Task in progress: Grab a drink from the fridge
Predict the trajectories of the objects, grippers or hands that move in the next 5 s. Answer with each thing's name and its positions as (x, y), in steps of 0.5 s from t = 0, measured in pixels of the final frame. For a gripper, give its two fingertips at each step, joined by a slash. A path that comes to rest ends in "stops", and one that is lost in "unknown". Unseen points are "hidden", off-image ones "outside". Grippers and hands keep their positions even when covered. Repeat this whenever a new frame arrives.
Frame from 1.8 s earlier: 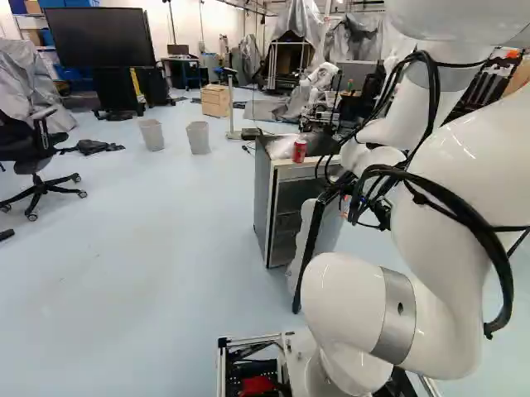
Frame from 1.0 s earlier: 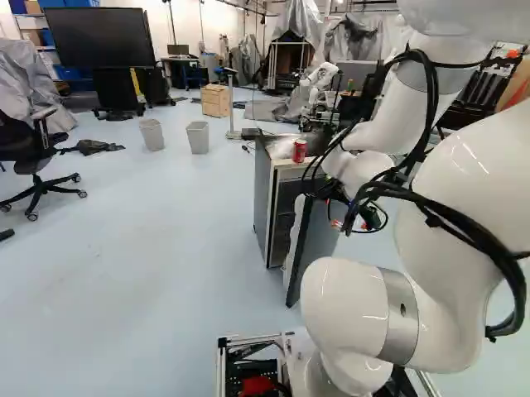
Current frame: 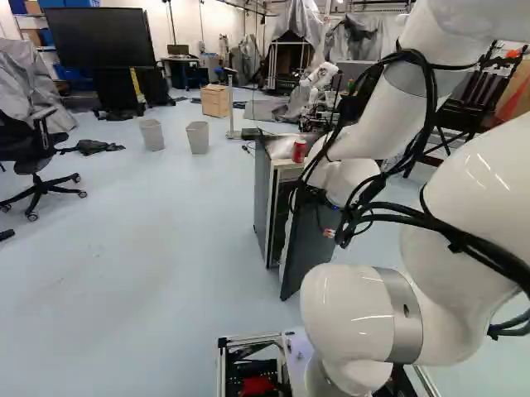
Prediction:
black mini fridge door: (317, 229) (316, 228) (315, 226) (314, 225) (313, 223) (312, 221) (311, 220) stops
robot's right gripper: (305, 207)/(341, 220) (303, 205)/(338, 217) (302, 200)/(336, 212) (301, 195)/(335, 206) (299, 190)/(332, 200) (297, 186)/(329, 196) (294, 184)/(325, 193) (291, 181)/(321, 190) (288, 178)/(318, 187) (287, 178)/(317, 186) (288, 182)/(320, 190)

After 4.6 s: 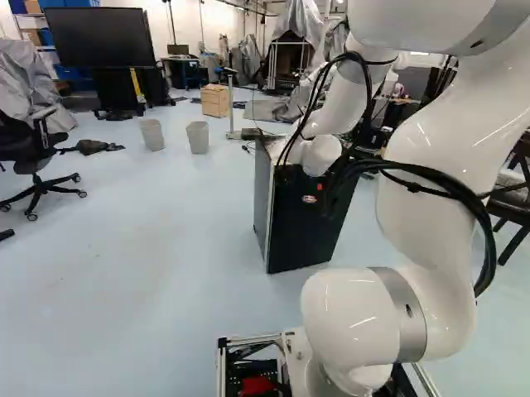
robot's right gripper: (287, 179)/(317, 187) (289, 182)/(320, 190) (287, 177)/(320, 185) (285, 167)/(317, 174) (284, 155)/(317, 161) (279, 149)/(312, 152) (277, 148)/(309, 150) (282, 147)/(313, 149) (284, 148)/(314, 150) (287, 146)/(316, 148) (291, 145)/(310, 147)

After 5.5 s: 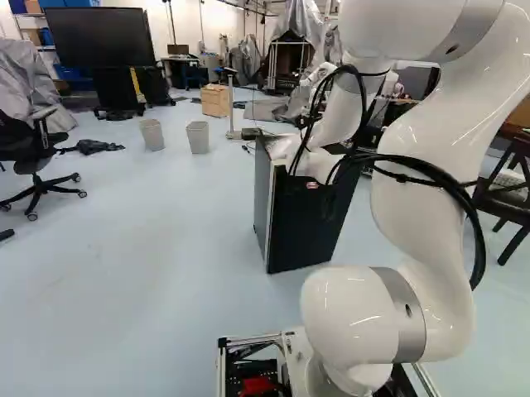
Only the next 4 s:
red soda can: hidden hidden hidden hidden hidden (295, 159) (293, 171) (291, 182) (291, 185)
robot's right gripper: (296, 143)/(306, 144) (297, 135)/(308, 136) (298, 127)/(309, 128) (297, 128)/(308, 129) (294, 135)/(305, 136) (289, 148)/(301, 148) (286, 164)/(299, 164) (284, 174)/(297, 174) (284, 176)/(297, 176)

